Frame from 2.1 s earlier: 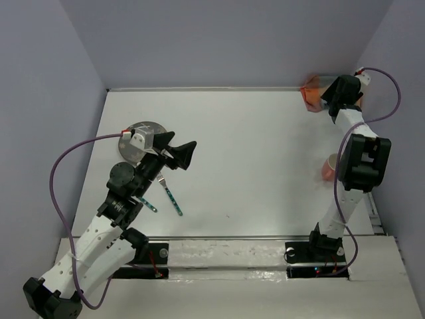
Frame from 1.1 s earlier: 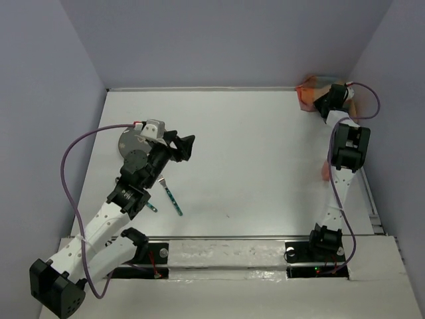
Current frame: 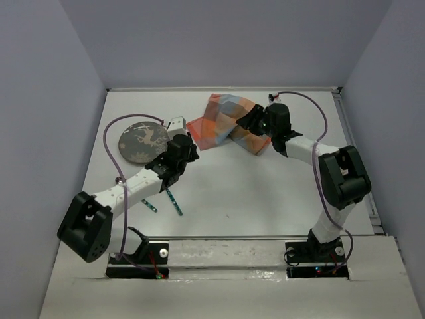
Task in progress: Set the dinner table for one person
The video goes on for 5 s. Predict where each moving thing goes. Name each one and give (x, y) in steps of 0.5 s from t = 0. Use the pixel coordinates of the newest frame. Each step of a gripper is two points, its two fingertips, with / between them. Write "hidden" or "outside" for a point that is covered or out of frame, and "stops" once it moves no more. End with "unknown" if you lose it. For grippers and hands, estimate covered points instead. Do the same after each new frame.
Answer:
plaid cloth placemat: (230, 124) (230, 124) (231, 124) (232, 127) (234, 132) (237, 133) (236, 133) (236, 133) (235, 134) (230, 135) (218, 135)
robot's left gripper: (190, 147)/(194, 146) (196, 136)/(204, 135) (200, 123)/(207, 122) (206, 124)/(206, 124) (217, 146)/(218, 146) (196, 130)/(214, 123) (191, 142)/(200, 138) (193, 140)/(201, 135) (196, 137)/(196, 137) (198, 140)/(198, 140) (196, 150)/(196, 150)
robot's right gripper: (237, 122)/(242, 124) (253, 127)/(260, 129) (245, 133)/(255, 135) (247, 139)/(255, 140) (264, 126)/(264, 126) (258, 114)/(269, 116) (243, 140)/(253, 142) (240, 153)/(248, 153) (250, 167)/(260, 168) (254, 165)/(255, 165) (255, 130)/(265, 132)

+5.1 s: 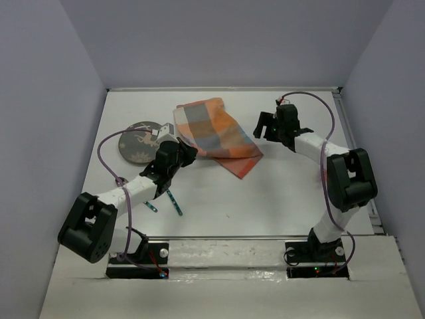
plaid cloth placemat: (216, 136) (216, 137) (215, 138) (216, 138) (229, 138) (247, 132) (246, 113) (242, 113) (234, 142) stops
robot's left gripper: (196, 149)/(196, 149) (196, 147)/(196, 147) (197, 147)/(197, 147) (196, 146)/(196, 146) (188, 119)/(188, 119) (185, 78)/(185, 78) (192, 47)/(192, 47) (185, 135)/(185, 135) (180, 170)/(185, 167) (179, 155)/(194, 149) (170, 127)/(190, 127)
robot's right gripper: (254, 133)/(269, 136) (253, 170)/(263, 172) (241, 177)/(246, 179) (248, 174)/(248, 174) (281, 127)/(281, 127) (321, 95)/(321, 95) (324, 59)/(324, 59) (292, 136)/(292, 136) (283, 173)/(287, 175) (282, 172)/(282, 172) (286, 139)/(287, 139)

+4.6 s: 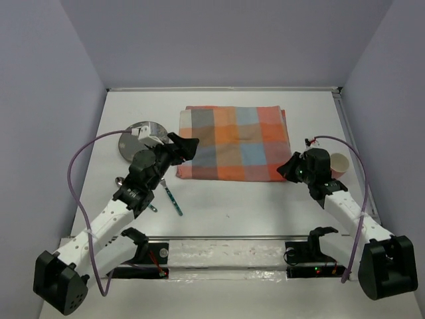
grey reindeer plate: (143, 142) (143, 142) (143, 142) (143, 142) (143, 142) (142, 142) (140, 143) (164, 130) (200, 126) (226, 138) (227, 142)
robot's left gripper: (180, 143)/(196, 139) (164, 126)/(185, 127) (147, 128)/(171, 130) (138, 131)/(163, 130) (137, 132)/(162, 133) (135, 132)/(160, 133) (134, 133)/(159, 135) (124, 134)/(149, 134) (129, 135)/(154, 136) stops
robot's right gripper: (277, 169)/(277, 169) (293, 134)/(299, 133) (253, 146)/(263, 144) (193, 143)/(200, 143) (168, 140)/(175, 141) (161, 141)/(168, 143) (159, 145)/(159, 145) (168, 139)/(168, 139) (240, 128)/(240, 128) (245, 140)/(245, 140) (242, 145)/(247, 150)

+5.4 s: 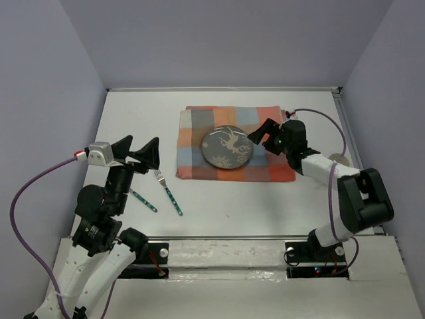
pink mug: (335, 167) (335, 167) (335, 167) (324, 153) (296, 119) (275, 109) stops
robot's left gripper: (132, 135)/(157, 136) (133, 136)/(158, 139) (137, 137)/(161, 142) (136, 137)/(161, 142) (135, 137)/(160, 141) (136, 137)/(161, 141) (135, 136)/(160, 140) (134, 136)/(159, 140) (116, 139)/(141, 134) (104, 145)/(127, 134) (107, 143)/(131, 134)
robot's right gripper: (248, 136)/(261, 143) (316, 132)/(330, 140) (326, 150)/(339, 158) (329, 156)/(329, 156) (289, 100)/(289, 100) (268, 101)/(268, 101) (270, 107)/(270, 107) (261, 104)/(278, 101) (179, 163)/(191, 155) (171, 194)/(180, 186) (169, 198)/(175, 193)

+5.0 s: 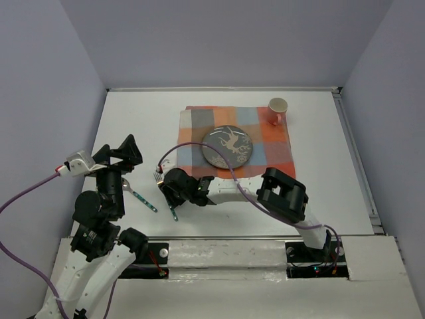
teal-handled fork: (166, 196) (167, 193) (167, 188) (189, 145) (195, 143) (194, 147) stops
teal-handled spoon: (136, 194) (136, 194) (136, 194) (136, 194) (136, 194) (136, 194) (136, 194) (137, 194) (144, 192) (197, 159) (250, 134)
robot's left gripper: (107, 143)/(131, 134) (109, 143)/(132, 134) (113, 143)/(136, 137) (120, 144)/(142, 141) (121, 144)/(143, 141) (121, 144)/(143, 141) (117, 144)/(140, 140) (113, 143)/(136, 137) (112, 143)/(136, 137) (113, 142)/(137, 137) (116, 141)/(140, 137)
robot's right gripper: (169, 198)/(175, 193) (167, 200)/(173, 195) (171, 193)/(171, 193) (190, 148)/(190, 148) (195, 146)/(195, 146) (193, 148)/(198, 148) (170, 162)/(181, 156) (143, 210)/(150, 199) (154, 196)/(154, 196) (199, 156)/(199, 156) (257, 149)/(257, 149)

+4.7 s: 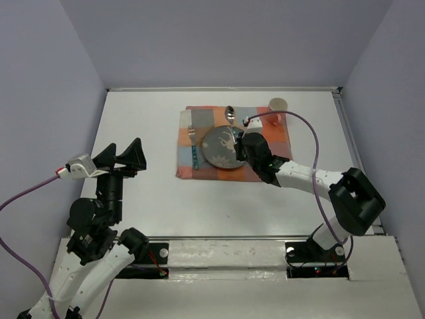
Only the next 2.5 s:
teal-handled spoon: (234, 132) (264, 136) (265, 141) stops
robot's left gripper: (114, 142)/(138, 137) (117, 141)/(141, 137) (119, 140)/(143, 136) (119, 140)/(144, 135) (120, 139)/(144, 135) (125, 137)/(150, 135)
robot's right gripper: (236, 145)/(236, 145) (263, 148)/(263, 148) (267, 152)/(267, 152) (261, 152)/(269, 152) (256, 138)/(272, 138) (263, 132)/(282, 127)

